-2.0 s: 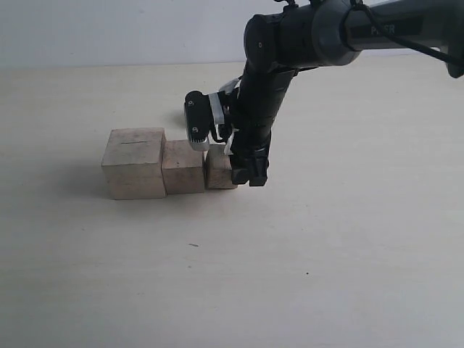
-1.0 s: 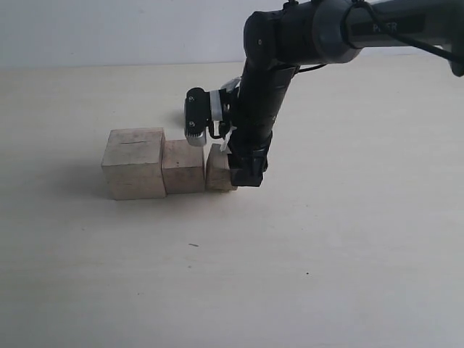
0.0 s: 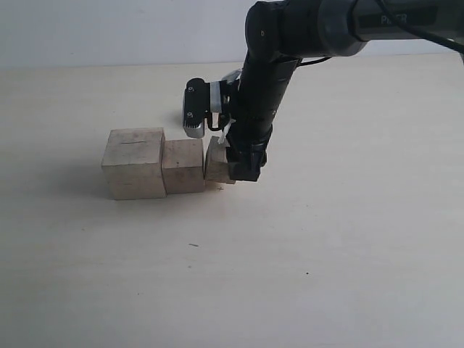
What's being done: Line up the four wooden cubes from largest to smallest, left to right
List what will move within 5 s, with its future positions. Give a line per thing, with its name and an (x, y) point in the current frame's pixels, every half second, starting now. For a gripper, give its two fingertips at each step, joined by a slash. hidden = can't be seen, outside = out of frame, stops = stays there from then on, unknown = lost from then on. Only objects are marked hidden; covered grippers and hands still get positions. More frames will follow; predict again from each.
third-largest wooden cube: (221, 160) (221, 161) (222, 170) (222, 170) (222, 170) (220, 171) (217, 171) stops
robot's right gripper: (235, 179)/(235, 150) (235, 179)/(235, 150) (232, 180)/(234, 150) (232, 148)/(238, 116) (250, 167)/(262, 139) (239, 161)/(253, 133) (235, 170)/(252, 144) (248, 116)/(267, 89) (228, 82)/(255, 68) (202, 96)/(239, 81) (191, 103)/(226, 84)

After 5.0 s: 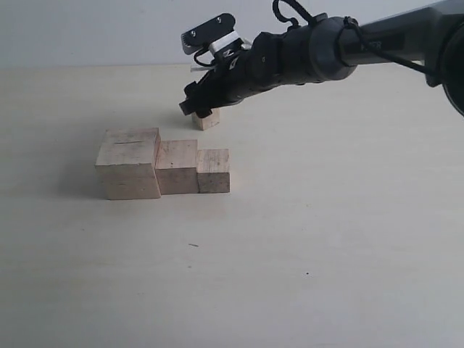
smallest wooden cube: (205, 114) (205, 114) (204, 115) (202, 104) (248, 115) (264, 126) (245, 162) (248, 170) stops
robot's right gripper: (191, 103)/(226, 84) (193, 116)/(227, 98) (202, 120)/(221, 109) (200, 108)/(219, 96) (269, 96)/(286, 82) (277, 143)/(275, 124) (256, 156)/(255, 136) (259, 169)/(257, 149) (258, 174)/(257, 154) (260, 183)/(260, 155) (268, 161)/(276, 135)

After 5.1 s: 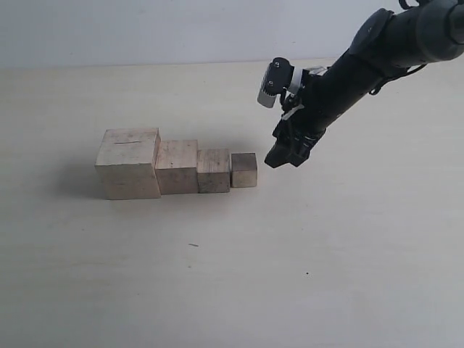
robot's right gripper: (268, 164)/(276, 138) (258, 172)/(267, 146) (272, 163)/(285, 139) (292, 130)/(296, 130) (299, 60)/(299, 60) (309, 66)/(309, 66) (309, 66)/(309, 66) (328, 40)/(328, 40) outside outside outside

